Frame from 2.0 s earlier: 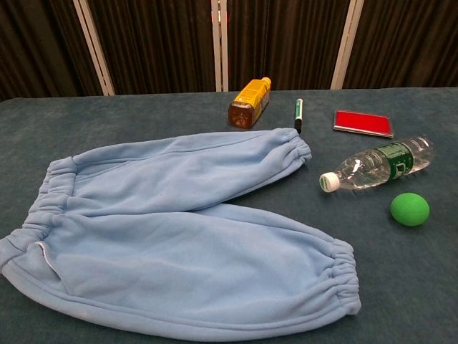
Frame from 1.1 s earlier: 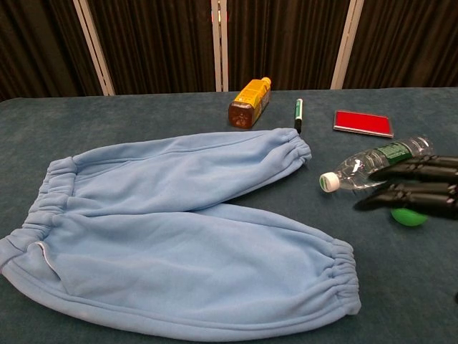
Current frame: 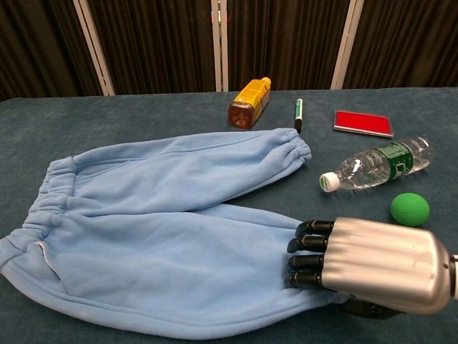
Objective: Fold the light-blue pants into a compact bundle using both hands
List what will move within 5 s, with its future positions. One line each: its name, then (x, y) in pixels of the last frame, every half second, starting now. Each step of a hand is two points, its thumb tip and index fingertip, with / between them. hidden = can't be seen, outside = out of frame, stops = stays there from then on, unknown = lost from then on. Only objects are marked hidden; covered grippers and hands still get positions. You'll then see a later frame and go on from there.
light-blue pants: (177, 233) (176, 231) (174, 229) (174, 228) (173, 221) (169, 210) (166, 178) (163, 171) (164, 162) (157, 157) (156, 163)
left robot hand: outside outside outside (0, 272)/(47, 219) (4, 269)/(36, 233) (1, 249)/(21, 227) (8, 200)/(17, 176) (26, 180)/(28, 159) (39, 163)/(27, 146) (34, 151)/(26, 131) (26, 165)/(27, 114)
right robot hand: (338, 305)/(288, 284) (313, 284)/(284, 269) (298, 260)/(277, 249) (298, 257)/(276, 247) (305, 244)/(282, 234) (307, 218)/(284, 207) (285, 126)/(267, 113) (267, 107)/(253, 97) (259, 111)/(245, 90) (262, 129)/(236, 65) (275, 122)/(248, 52)

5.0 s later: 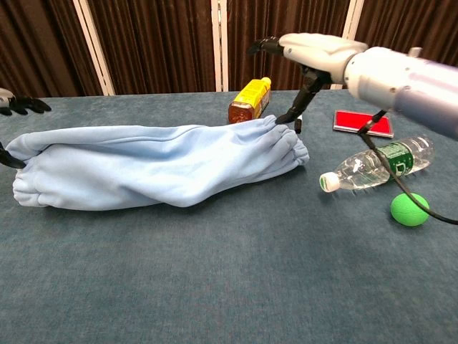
light-blue pants: (156, 163) (156, 163) (156, 163) (156, 163) (156, 162) (157, 163) (158, 162) (146, 160) (101, 162) (37, 169) (57, 169)
left robot hand: (25, 166)/(27, 113) (0, 129)/(29, 80) (0, 147)/(27, 94) (3, 195)/(69, 144) (16, 206)/(88, 154) (38, 213)/(101, 159) (57, 197)/(102, 165) (44, 178)/(80, 162) (20, 170)/(54, 152) outside outside
right robot hand: (276, 122)/(249, 52) (374, 113)/(339, 18) outside outside outside outside outside outside outside outside outside

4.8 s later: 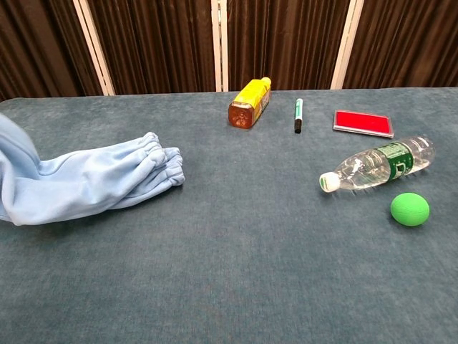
light-blue pants: (47, 172) (72, 165) (89, 168) (102, 169) (102, 165) (95, 164) (95, 164) (99, 172) (103, 182) (102, 181) (99, 175)
left robot hand: outside (36, 129)/(73, 123) (88, 150)/(138, 138) (128, 159)/(187, 123) (150, 140)/(205, 58) (114, 93)/(147, 0) (68, 117)/(102, 59) (76, 150)/(109, 110) (111, 171)/(140, 136) (108, 173)/(140, 124) (67, 146)/(100, 63)

